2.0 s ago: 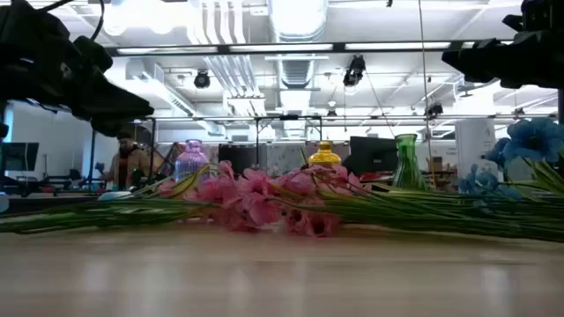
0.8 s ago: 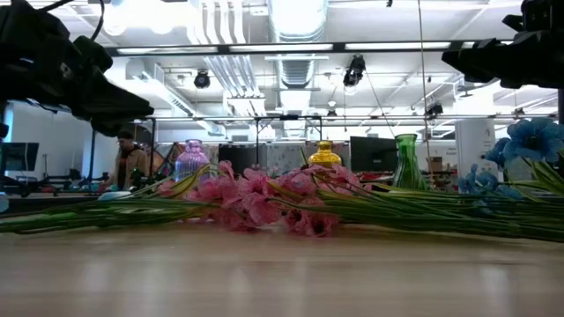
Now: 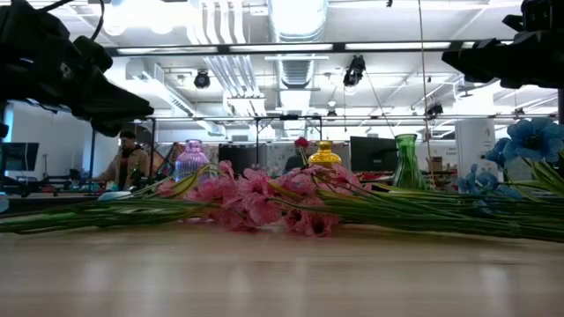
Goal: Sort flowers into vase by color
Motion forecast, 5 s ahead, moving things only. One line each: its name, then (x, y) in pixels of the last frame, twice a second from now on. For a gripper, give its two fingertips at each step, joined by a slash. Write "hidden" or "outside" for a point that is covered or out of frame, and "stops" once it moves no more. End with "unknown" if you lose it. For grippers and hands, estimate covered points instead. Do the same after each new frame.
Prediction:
robot's left gripper: (150, 111)/(146, 106) (150, 111)/(146, 106) (150, 111)/(146, 106) (150, 111)/(146, 106) (155, 77)/(152, 68) (159, 50)/(155, 39) (114, 90)/(118, 79) (104, 128)/(114, 121) (100, 190)/(117, 190) (99, 215)/(113, 222) (102, 226)/(105, 228)
robot's right gripper: (460, 63)/(444, 65) (460, 64)/(444, 65) (460, 51)/(443, 66) (459, 40)/(444, 62) (459, 40)/(444, 62) (457, 41)/(442, 63) (457, 45)/(442, 68) stops

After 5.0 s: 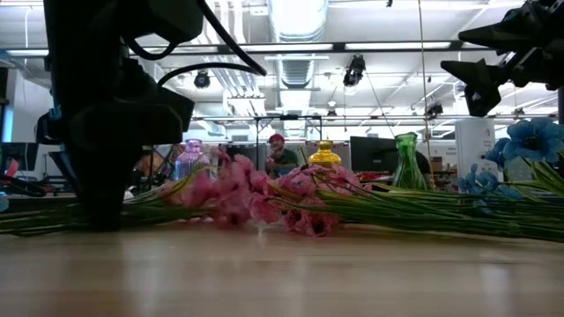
pink flower bunch: (166, 199) (152, 173) (240, 18) (260, 26) (289, 40) (306, 48) (306, 48) (305, 48) (308, 45) (310, 43) (316, 40)
robot's left gripper: (102, 226)/(105, 228) (69, 168)/(69, 168) (179, 33)/(179, 33) outside outside (302, 12)/(302, 12) (304, 15)/(304, 15) (303, 20)/(303, 20) (297, 24)/(297, 24) (302, 20)/(302, 20) (316, 16)/(316, 16)
robot's right gripper: (457, 47)/(443, 71) (457, 47)/(443, 71) (457, 47)/(443, 71) (457, 48)/(443, 71) (457, 48)/(443, 71) (447, 56)/(438, 78) (438, 49)/(435, 66) (439, 41)/(436, 58) stops

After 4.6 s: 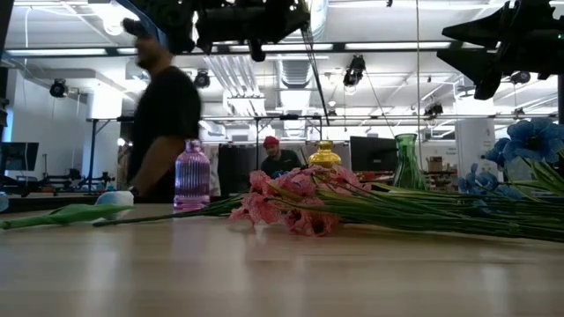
pink flower bunch: (310, 42) (318, 39) (326, 36) (324, 40) (322, 43) (321, 48) (322, 62) (334, 71) (333, 78) (321, 80) (325, 81)
robot's left gripper: (305, 19)/(305, 19) (322, 22)/(322, 22) (327, 29)/(327, 29) (326, 40)/(326, 40) (322, 50)/(322, 50) (321, 56)/(322, 55) (319, 82)/(326, 74) (301, 106)/(313, 94) (268, 117)/(278, 102) (226, 134)/(237, 115) (152, 146)/(166, 132)
robot's right gripper: (439, 41)/(436, 59) (439, 43)/(435, 60) (438, 45)/(435, 62) (438, 45)/(435, 62) (438, 45)/(435, 63) (438, 45)/(435, 63) (438, 45)/(435, 63) (437, 49)/(434, 66) (433, 59)/(431, 76) (424, 62)/(423, 79) (414, 55)/(415, 71)

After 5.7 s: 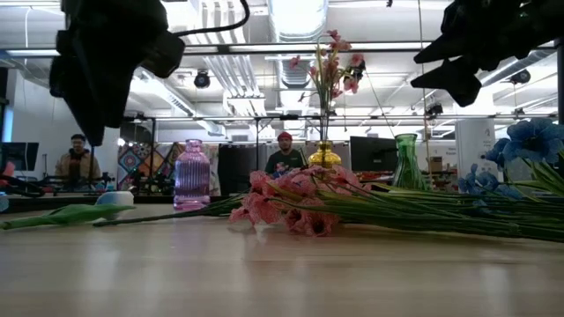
white tulip: (79, 211) (79, 211) (79, 211) (77, 211) (77, 211) (87, 200) (135, 137) (177, 66) (211, 48) (219, 50) (200, 52)
robot's left gripper: (94, 141)/(110, 126) (39, 154)/(59, 148) (23, 190)/(41, 199) (45, 208)/(57, 220) (46, 220)/(50, 224) (51, 215)/(51, 215) (121, 148)/(121, 148) (216, 1)/(216, 1) outside outside (198, 2)/(198, 2)
robot's right gripper: (415, 58)/(412, 78) (418, 66)/(416, 86) (422, 73)/(419, 91) (437, 75)/(432, 98) (445, 69)/(439, 94) (446, 68)/(440, 93) (443, 64)/(435, 88) (429, 50)/(418, 74) (412, 59)/(407, 76) (408, 40)/(402, 58) (407, 41)/(402, 58)

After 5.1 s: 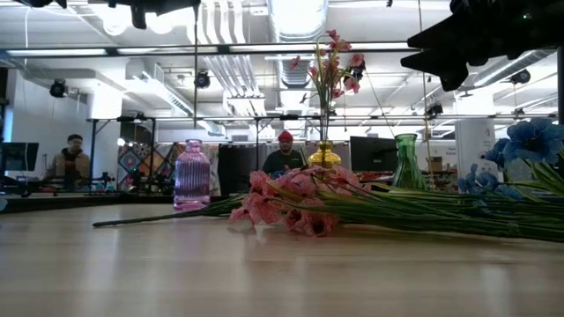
white tulip: (196, 53) (198, 48) (200, 46) (201, 47) (201, 50) (202, 54) (203, 79) (212, 89) stops
robot's left gripper: (197, 1)/(197, 1) (197, 13)/(197, 13) (204, 21)/(204, 21) (206, 29)/(206, 29) (205, 35)/(205, 35) (204, 44)/(205, 43) (200, 57)/(208, 52) (191, 66)/(201, 58) (195, 69)/(200, 54) (179, 93)/(185, 78) (171, 107)/(178, 94)
robot's right gripper: (407, 41)/(402, 58) (407, 41)/(402, 58) (407, 41)/(402, 59) (407, 41)/(402, 58) (407, 41)/(402, 59) (407, 41)/(402, 59) (407, 41)/(402, 59) (407, 41)/(402, 59) (404, 35)/(400, 56) (409, 67)/(408, 84) (441, 77)/(443, 99)

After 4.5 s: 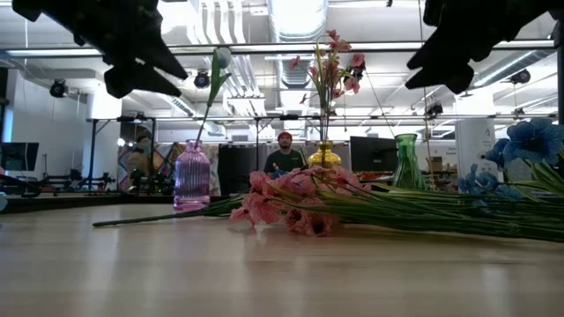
blue flower bunch: (522, 167) (522, 167) (522, 167) (522, 167) (522, 167) (522, 167) (522, 167) (522, 168) (517, 166) (515, 162) (520, 151)
robot's left gripper: (179, 93)/(185, 78) (171, 107)/(178, 94) (172, 115)/(179, 103) (172, 120)/(179, 109) (172, 122)/(179, 111) stops
robot's right gripper: (409, 67)/(408, 84) (441, 77)/(443, 99) (476, 91)/(481, 110) (505, 96)/(508, 112) (524, 91)/(523, 110) outside outside outside outside outside outside

